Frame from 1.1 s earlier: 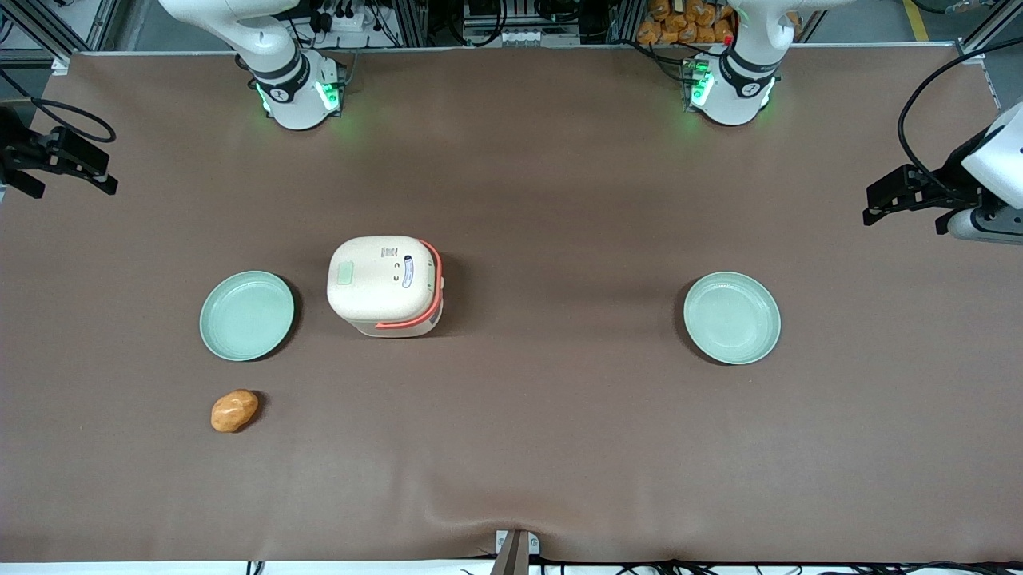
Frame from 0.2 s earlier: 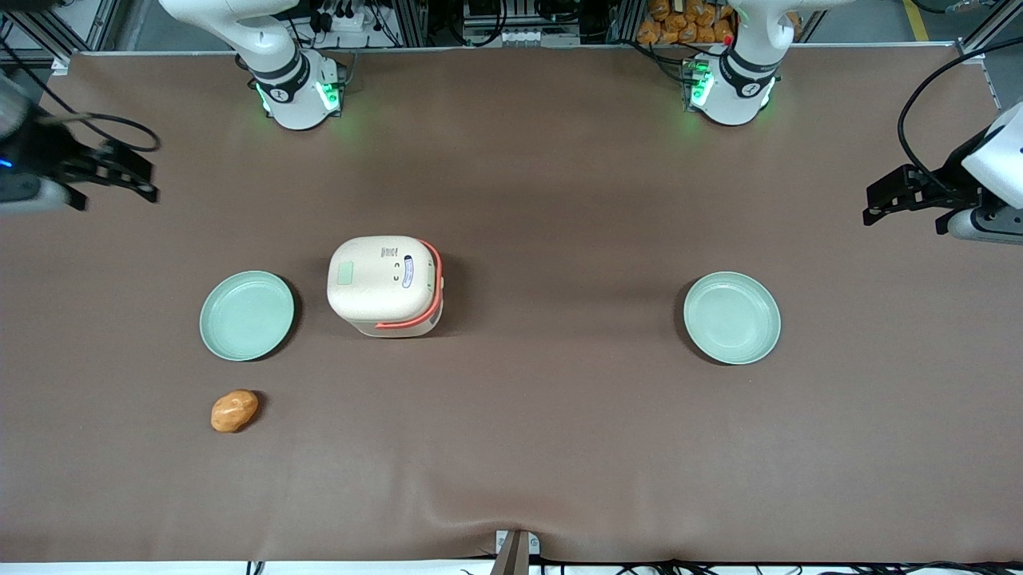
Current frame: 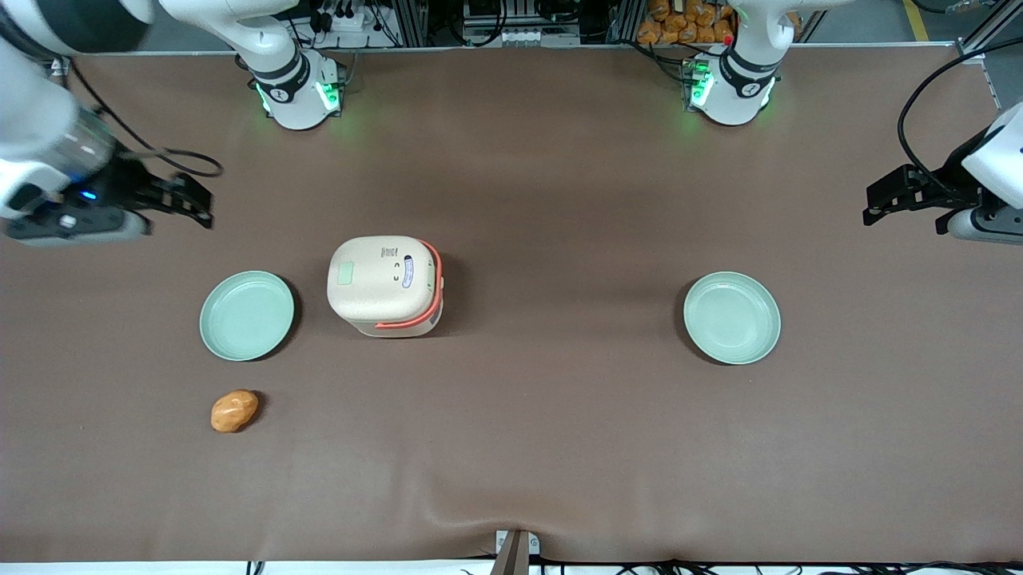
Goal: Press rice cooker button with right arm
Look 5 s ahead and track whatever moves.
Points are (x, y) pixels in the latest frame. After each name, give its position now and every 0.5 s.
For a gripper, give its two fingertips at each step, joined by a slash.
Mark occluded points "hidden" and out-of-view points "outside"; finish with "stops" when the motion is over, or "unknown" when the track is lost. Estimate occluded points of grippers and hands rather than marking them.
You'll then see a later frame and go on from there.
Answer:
gripper: (154, 224)/(211, 220) (249, 262)/(258, 262) (294, 268)/(295, 268) (325, 272)/(326, 272) (336, 277)/(336, 277) (342, 275)/(342, 275) (346, 276)/(346, 276) (347, 277)/(347, 277) (292, 258)/(324, 258) (153, 213)/(214, 218) (54, 182)/(118, 184)

